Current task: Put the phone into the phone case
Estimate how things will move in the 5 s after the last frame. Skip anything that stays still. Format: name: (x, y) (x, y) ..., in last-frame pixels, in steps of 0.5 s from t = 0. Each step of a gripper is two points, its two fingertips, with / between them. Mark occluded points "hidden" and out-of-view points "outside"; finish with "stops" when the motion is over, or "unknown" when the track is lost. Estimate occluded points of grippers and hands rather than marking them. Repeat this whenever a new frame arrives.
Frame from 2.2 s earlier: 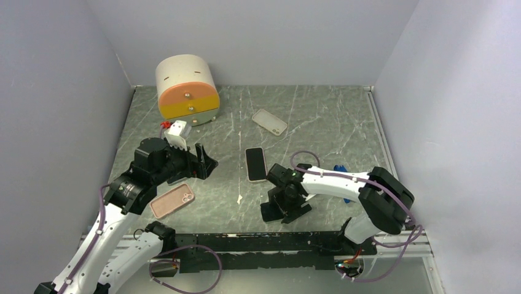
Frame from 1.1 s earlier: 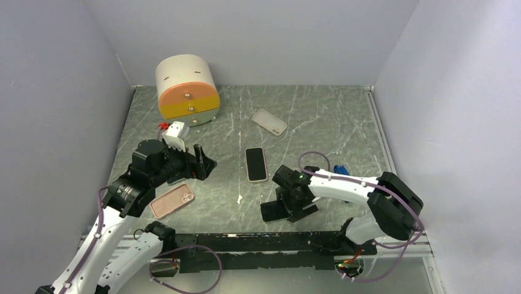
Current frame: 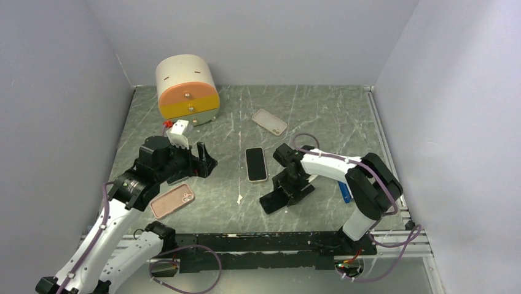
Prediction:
black phone: (277, 199) (296, 184) (301, 179) (300, 177) (299, 175) stops
translucent beige phone case: (269, 122) (269, 122) (269, 122) (269, 122) (269, 122) (267, 125) (263, 132) (259, 136) (251, 136) stops
robot's left gripper: (196, 157)/(216, 161) (206, 158)/(225, 158) (229, 126)/(244, 120) (247, 124)/(260, 119) (251, 121)/(263, 117) (253, 120)/(256, 120) (249, 128)/(249, 128) (247, 122)/(247, 122) (237, 130)/(237, 130) (236, 129)/(244, 134) (255, 140)/(260, 145)
robot's right gripper: (278, 190)/(289, 204) (294, 176)/(308, 187) (298, 171)/(313, 181) (296, 167)/(311, 176) (296, 166)/(310, 175) (295, 165)/(310, 174) (296, 165)/(310, 174) (297, 167)/(308, 174) (298, 171)/(312, 179) (297, 161)/(309, 168) (299, 163)/(311, 170)

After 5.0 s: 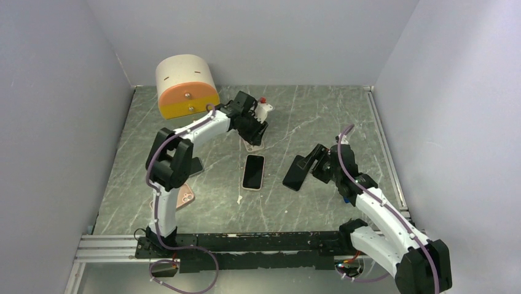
translucent beige phone case: (251, 136) (251, 136) (251, 136) (251, 136) (240, 138) (224, 125) (198, 144) (208, 166) (221, 185) (238, 198) (243, 199)
phone with pink rim: (253, 172) (253, 172) (253, 172) (253, 172) (253, 172) (253, 172) (253, 172) (250, 162) (247, 151) stops
robot's left gripper: (254, 139)/(260, 144) (257, 144)/(262, 149) (257, 145)/(261, 150) (260, 149)/(260, 149) (255, 143)/(255, 143) (244, 120)/(244, 120) (209, 128)/(209, 128) (213, 145)/(213, 145) (224, 162)/(224, 162) (243, 175)/(243, 175) (250, 179)/(253, 174)
robot's right gripper: (299, 163)/(311, 170) (299, 164)/(311, 172) (298, 165)/(310, 172) (296, 165)/(308, 171) (292, 169)/(303, 173) (266, 183)/(273, 183) (252, 195)/(259, 194) (250, 183)/(258, 183) (252, 164)/(261, 165) (282, 160)/(300, 168) (296, 164)/(316, 175)

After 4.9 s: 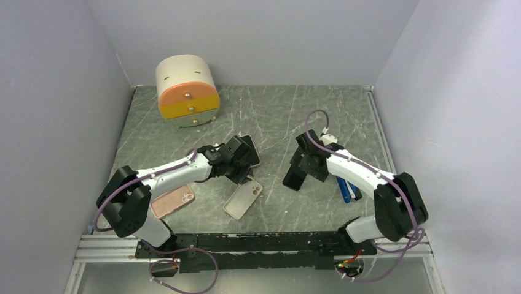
black phone: (296, 173) (296, 173) (296, 173) (296, 173) (296, 173) (294, 174) (292, 176) (289, 177) (285, 182) (280, 192) (267, 192)
translucent beige phone case: (243, 199) (243, 199) (243, 199) (243, 199) (247, 202) (248, 202) (248, 202) (248, 202) (257, 201) stops
robot's left gripper: (250, 178)/(252, 175) (238, 178)/(248, 169) (218, 190)/(228, 183) (224, 198)/(233, 193) (233, 208)/(241, 204) (249, 208)/(256, 204) (237, 197)/(248, 194) (234, 207)/(242, 204) (247, 205)/(254, 201) (240, 194)/(249, 190) (234, 190)/(242, 184)
robot's right gripper: (296, 164)/(316, 175) (294, 166)/(313, 176) (290, 167)/(310, 177) (290, 166)/(308, 176) (291, 168)/(308, 176) (290, 170)/(307, 176) (286, 171)/(303, 174) (280, 175)/(297, 177) (277, 178)/(294, 180) (271, 189)/(288, 189) (259, 189)/(276, 189)

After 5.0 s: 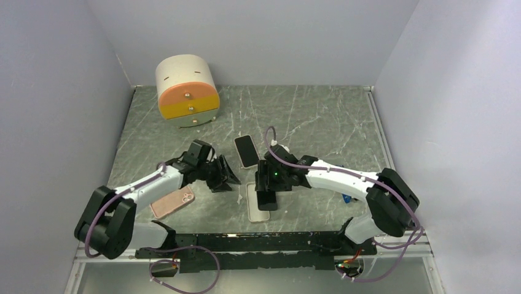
black phone: (266, 192) (258, 198) stops
robot's left gripper: (231, 189)/(240, 183) (221, 186)/(237, 177) (218, 193)/(232, 184) (218, 193)/(232, 184) (217, 193)/(232, 185) (217, 195)/(231, 186) (224, 191)/(235, 184) (230, 194)/(241, 187) (235, 199)/(245, 193) (238, 195)/(247, 190) (241, 194)/(249, 190)
robot's right gripper: (257, 189)/(274, 189) (248, 196)/(265, 196) (247, 197)/(265, 195) (251, 196)/(270, 194) (250, 196)/(269, 196) (247, 197)/(271, 197) (262, 194)/(275, 193) (266, 197)/(268, 197) (266, 198)/(272, 198) (260, 195)/(279, 195) (256, 196)/(275, 197)

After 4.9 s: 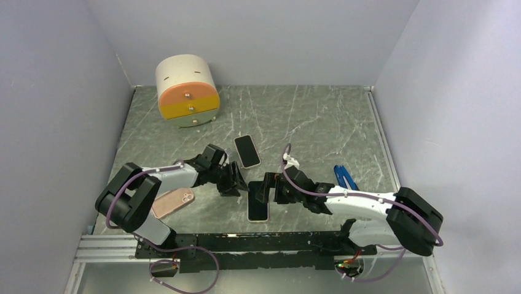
black phone: (258, 201) (258, 201) (256, 201) (255, 201) (254, 200) (254, 200) (254, 200) (253, 201) (251, 184) (250, 178) (250, 176)
translucent beige phone case: (258, 201) (258, 201) (256, 201) (255, 202) (254, 201) (254, 201) (254, 201) (253, 201) (251, 184) (250, 178) (250, 176)
robot's left gripper: (240, 194)/(249, 190) (245, 195)/(253, 192) (244, 198)/(249, 195) (245, 202)/(248, 200) (245, 205)/(250, 202) (245, 206)/(249, 204) (245, 206)/(249, 204) (244, 206)/(249, 204) (230, 172)/(243, 165) (235, 163)/(243, 157) (243, 159)/(244, 154)
robot's right gripper: (256, 195)/(275, 196) (252, 198)/(271, 198) (249, 197)/(266, 198) (248, 196)/(264, 198) (248, 188)/(261, 192) (247, 193)/(256, 196) (249, 198)/(255, 200) (253, 201)/(255, 202) (252, 189)/(253, 188) (256, 176)/(256, 174) (254, 178)/(254, 176)

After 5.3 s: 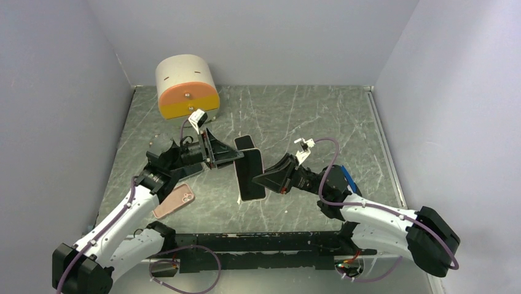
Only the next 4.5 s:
robot's left gripper: (244, 156)/(244, 154) (243, 157)/(244, 157) (244, 161)/(245, 159) (245, 160)/(245, 160) (244, 164)/(246, 162) (249, 163)/(249, 163) (250, 170)/(250, 170) (248, 171)/(249, 171) (247, 173)/(248, 173) (245, 163)/(246, 163)
robot's right gripper: (253, 178)/(253, 176) (251, 182)/(251, 180) (251, 183)/(251, 181) (248, 181)/(248, 178) (250, 174)/(250, 173) (250, 172)/(251, 170) (254, 162)/(256, 158) (255, 160)/(255, 160) (253, 163)/(257, 162) (254, 177)/(256, 173)

